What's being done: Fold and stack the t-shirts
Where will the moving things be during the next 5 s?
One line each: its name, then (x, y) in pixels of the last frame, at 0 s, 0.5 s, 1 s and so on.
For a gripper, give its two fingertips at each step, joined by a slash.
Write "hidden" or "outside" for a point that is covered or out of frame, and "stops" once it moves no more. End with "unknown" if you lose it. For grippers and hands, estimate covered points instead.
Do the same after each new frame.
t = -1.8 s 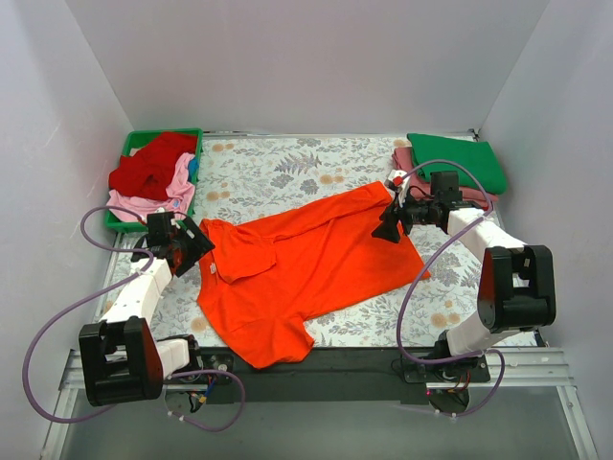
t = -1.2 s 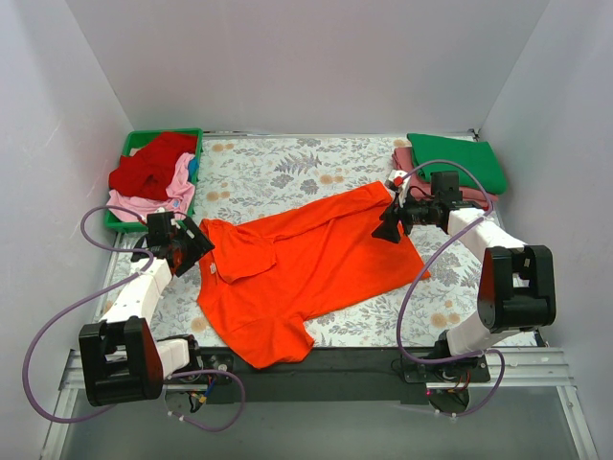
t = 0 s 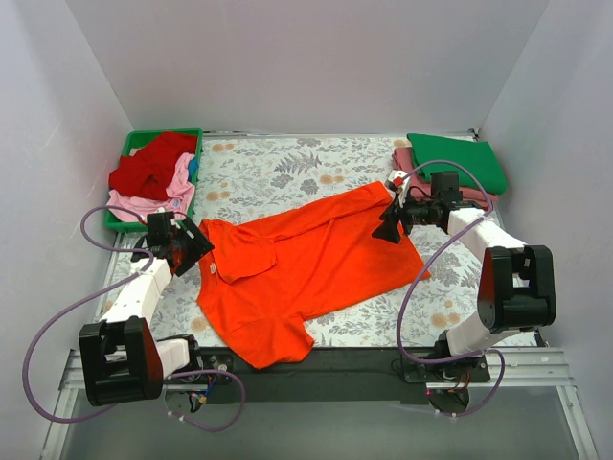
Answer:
robot's left gripper: (193, 263)/(212, 246) (193, 264)/(210, 249) (190, 260)/(204, 249) (196, 253)/(200, 250) (193, 264)/(194, 263) (184, 245)/(193, 236) (200, 238)/(207, 232) (204, 236)/(205, 235) (203, 237)/(205, 235) (203, 236)/(204, 235) (200, 243)/(201, 242)
robot's right gripper: (372, 233)/(380, 217) (372, 234)/(380, 218) (371, 235)/(379, 220) (372, 236)/(379, 220) (372, 237)/(380, 221) (372, 237)/(379, 221) (371, 240)/(379, 224) (371, 236)/(378, 221) (355, 187)/(364, 179) (369, 187)/(380, 180) (374, 185)/(375, 185)

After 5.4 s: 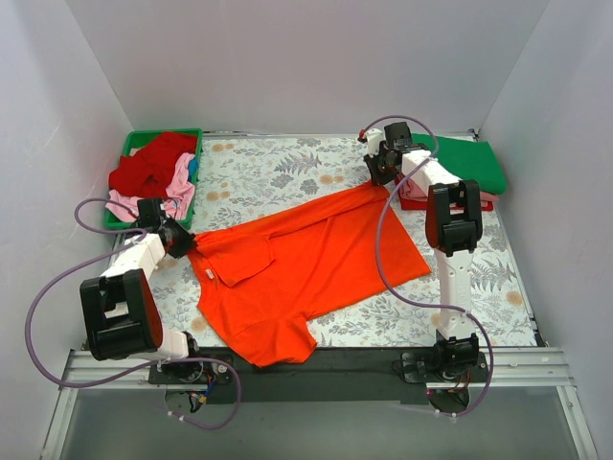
orange t-shirt: (304, 269) (304, 269) (304, 269) (304, 269) (304, 269) (304, 269) (304, 269) (305, 263) (308, 251) (310, 244) (310, 241)
robot's left gripper: (194, 246)/(196, 244) (182, 243)/(193, 230) (231, 234)/(246, 229) (269, 268)/(282, 266) (275, 254)/(290, 254) (243, 232)/(257, 229) (221, 232)/(225, 231) (217, 236)/(221, 235) (219, 237)/(226, 236) (262, 253)/(274, 254) (294, 311)/(309, 319)
robot's right gripper: (374, 184)/(376, 182) (363, 186)/(378, 175) (343, 205)/(350, 182) (360, 272)/(360, 250) (366, 266)/(370, 247) (366, 261)/(371, 246) (356, 197)/(356, 197) (356, 198)/(356, 198) (358, 173)/(358, 173) (346, 180)/(356, 168) (371, 244)/(378, 223)

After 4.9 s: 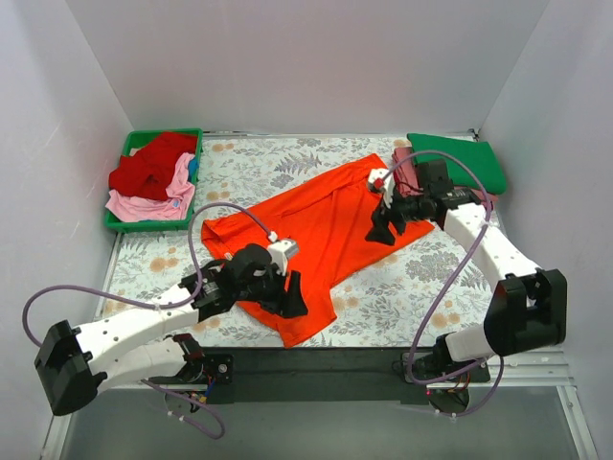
orange t-shirt: (310, 241) (310, 241) (310, 241) (310, 241) (310, 241) (308, 249) (306, 254) (308, 255) (310, 258) stops
robot's left gripper: (293, 304)/(308, 311) (297, 333)/(309, 341) (288, 333)/(299, 342) (287, 340)/(296, 346) (289, 342)/(291, 344) (290, 359)/(293, 360) (283, 366)/(285, 367) (282, 366)/(284, 367) stops
robot's right gripper: (365, 237)/(372, 216) (383, 247)/(391, 228) (383, 249)/(390, 231) (384, 249)/(392, 231) (387, 248)/(395, 230) (419, 245)/(432, 236) (424, 246)/(436, 241) (428, 248)/(428, 248) (437, 252)/(437, 252) (442, 254)/(442, 254) (436, 251)/(436, 251)

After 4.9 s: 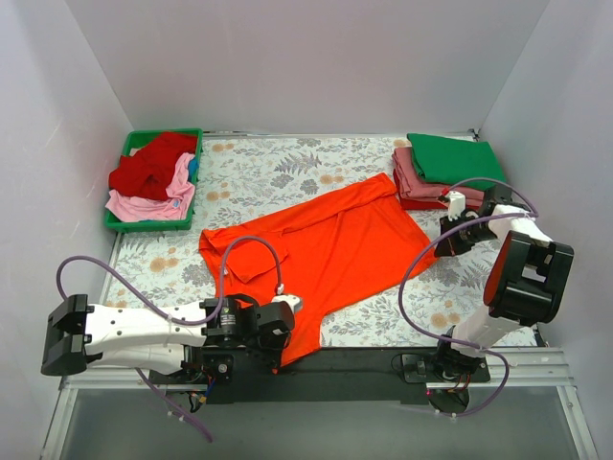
orange t-shirt: (312, 260) (311, 259) (309, 256) (307, 253) (307, 249) (307, 246) (308, 244) stops
robot's left gripper: (278, 365)/(280, 366) (278, 355)/(281, 356) (275, 324)/(278, 324) (269, 293)/(272, 293) (253, 270)/(256, 270) (242, 251)/(245, 251) (235, 250)/(237, 249) (232, 249)/(235, 249) (233, 247)/(236, 246) (238, 232)/(240, 232) (247, 218)/(249, 219)
robot's right gripper: (436, 253)/(436, 253) (433, 245)/(433, 245) (427, 234)/(427, 234) (425, 224)/(425, 224) (421, 218)/(421, 218) (413, 212)/(413, 212) (406, 205)/(406, 205) (404, 203)/(404, 203) (400, 204)/(405, 203) (404, 203)/(413, 200) (402, 206)/(411, 203)

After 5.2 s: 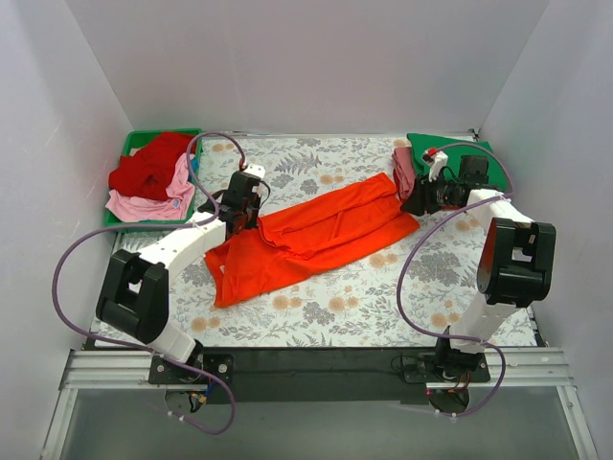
orange t-shirt: (306, 240) (306, 241) (306, 241) (306, 241) (306, 241) (303, 242) (301, 242) (300, 242) (302, 244) (312, 252) (318, 258)
robot's left gripper: (245, 217)/(248, 218) (223, 214)/(254, 212) (221, 274)/(243, 258) (228, 308)/(243, 289) (220, 316)/(230, 302) (218, 308)/(220, 305) (210, 304)/(212, 301) (204, 297)/(205, 294) (202, 294)/(204, 291) (205, 293)/(207, 290) (204, 287)/(206, 284)
robot's right gripper: (401, 207)/(410, 203) (352, 239)/(355, 225) (306, 222)/(310, 207) (371, 238)/(380, 226) (381, 239)/(389, 228) (389, 238)/(398, 228) (400, 238)/(410, 226) (403, 241)/(416, 234) (407, 242)/(407, 242) (431, 277)/(431, 277) (430, 256)/(439, 248)

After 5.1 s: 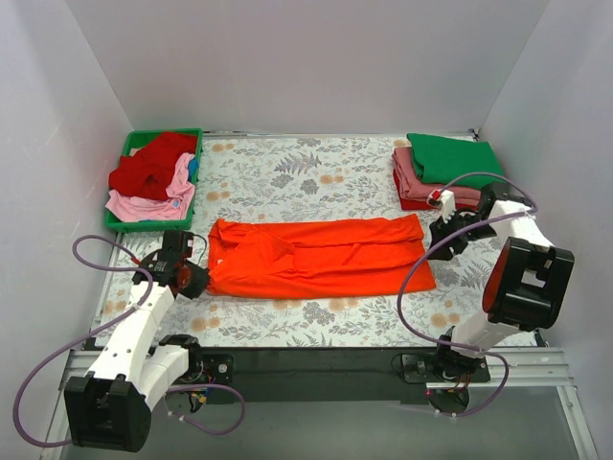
orange t-shirt: (319, 259) (319, 259) (319, 259) (318, 259) (317, 261) (317, 261) (316, 253) (318, 233) (331, 223) stops
robot's left gripper: (204, 287)/(206, 283) (204, 286)/(206, 283) (204, 286)/(207, 282) (205, 286)/(208, 282) (200, 284)/(215, 263) (204, 265)/(223, 248) (207, 263)/(225, 247) (209, 263)/(227, 247) (230, 264)/(245, 249) (233, 248)/(248, 234) (233, 255)/(248, 242)
robot's right gripper: (426, 257)/(434, 248) (415, 263)/(420, 253) (416, 254)/(417, 253) (412, 246)/(415, 241) (321, 215)/(323, 200) (268, 223)/(279, 212) (266, 230)/(266, 230) (304, 179)/(311, 178) (330, 185)/(342, 166) (381, 291)/(388, 271) (373, 290)/(373, 290)

